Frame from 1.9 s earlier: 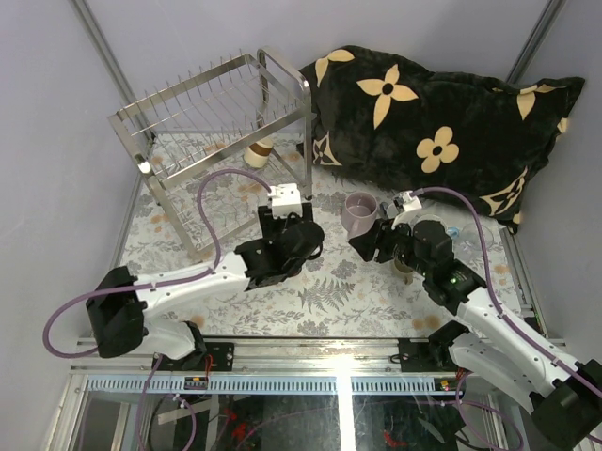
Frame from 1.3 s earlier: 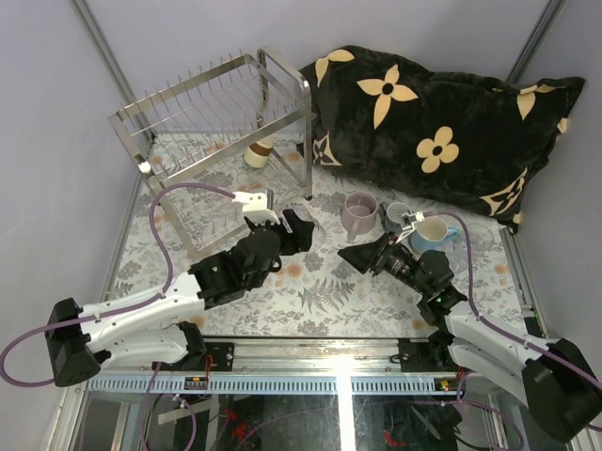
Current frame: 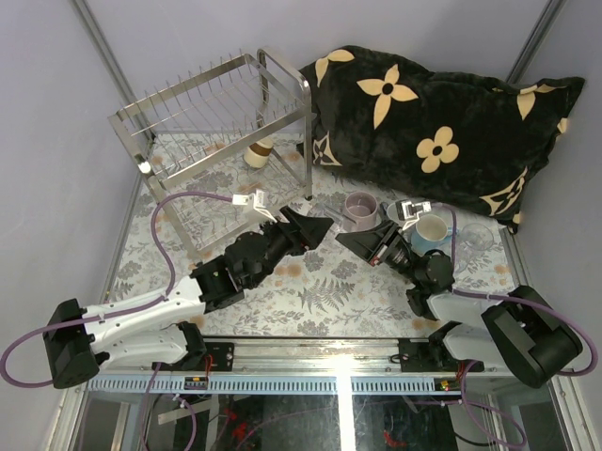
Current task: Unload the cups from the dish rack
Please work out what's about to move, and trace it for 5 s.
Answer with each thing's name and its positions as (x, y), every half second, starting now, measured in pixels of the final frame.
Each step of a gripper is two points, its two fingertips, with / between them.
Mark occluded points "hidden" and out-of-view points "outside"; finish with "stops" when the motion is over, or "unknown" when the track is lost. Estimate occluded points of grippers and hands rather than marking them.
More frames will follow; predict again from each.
clear glass tumbler: (329, 220) (331, 225) (342, 211) hidden (373, 255) stops
robot's left gripper: (317, 225)/(332, 221) (306, 228)/(328, 224) (278, 233)/(305, 229) (272, 242)/(300, 240) (270, 248)/(298, 247) (268, 248)/(296, 247) (266, 249)/(295, 247) (263, 235)/(297, 233) (265, 202)/(298, 202) (245, 193)/(273, 191) (226, 183)/(253, 182)
robot's right gripper: (337, 234)/(337, 234) (338, 236)/(338, 236) (345, 222)/(345, 222) (371, 258)/(371, 258) (370, 257)/(370, 257) (361, 260)/(365, 258) (357, 255)/(369, 251) (358, 243)/(372, 238) (353, 249)/(367, 242) (358, 250)/(372, 241) (358, 250)/(372, 242)

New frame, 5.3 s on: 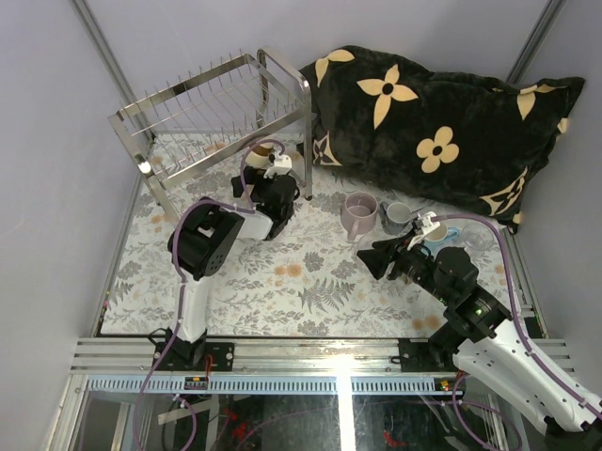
robot's left gripper: (229, 179)/(254, 180) (235, 158)/(261, 158) (234, 154)/(260, 156) (237, 151)/(263, 155) (238, 147)/(264, 151) (235, 145)/(261, 150) (235, 144)/(260, 149) (239, 145)/(258, 148) (238, 147)/(257, 150) (244, 158)/(262, 161) (243, 166)/(262, 167)

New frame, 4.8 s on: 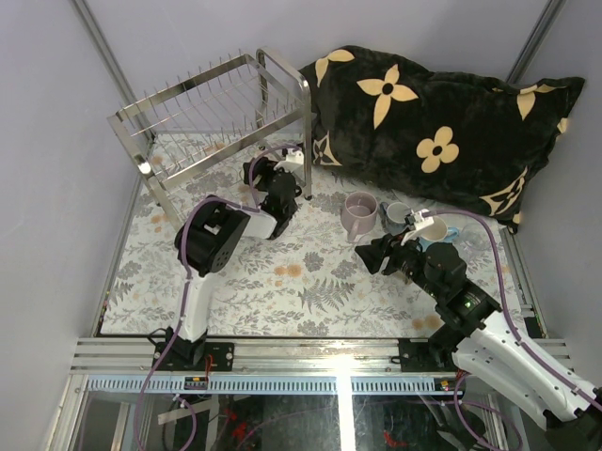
cream cup with brown band: hidden (268, 179) (296, 212) (302, 212) (313, 214) (324, 214) (327, 212) (328, 212) (330, 212) (331, 214) (329, 224)
robot's left gripper: (242, 164)/(261, 167) (249, 181)/(271, 178) (282, 215)/(306, 213) (291, 215)/(317, 211) (310, 214)/(332, 211) (319, 209)/(338, 209) (323, 207)/(339, 208) (324, 206)/(339, 208) (322, 204)/(338, 207) (288, 202)/(309, 206) (267, 224)/(293, 225)
robot's right gripper: (356, 247)/(372, 240) (358, 246)/(373, 240) (362, 246)/(377, 239) (358, 254)/(373, 245) (350, 259)/(356, 246) (346, 254)/(345, 242) (343, 239)/(339, 228) (338, 227)/(335, 222) (337, 223)/(337, 223) (337, 225)/(337, 225) (341, 220)/(341, 220)

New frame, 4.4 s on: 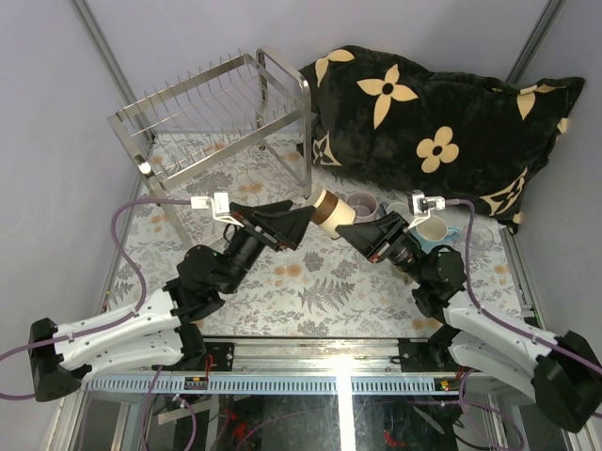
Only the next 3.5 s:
cream cup with brown band: (331, 212) (329, 222) (328, 232) (329, 241) (338, 245) stops
robot's left gripper: (293, 202)/(314, 206) (268, 222)/(293, 223) (251, 234)/(276, 233) (242, 236)/(266, 235) (243, 238)/(268, 237) (244, 239)/(270, 238) (248, 240)/(276, 240) (250, 238)/(280, 236)
robot's right gripper: (337, 224)/(337, 224) (343, 220)/(343, 220) (339, 239)/(339, 239) (330, 250)/(330, 250) (336, 254)/(336, 254) (331, 255)/(336, 252) (331, 235)/(342, 228) (338, 234)/(364, 221)

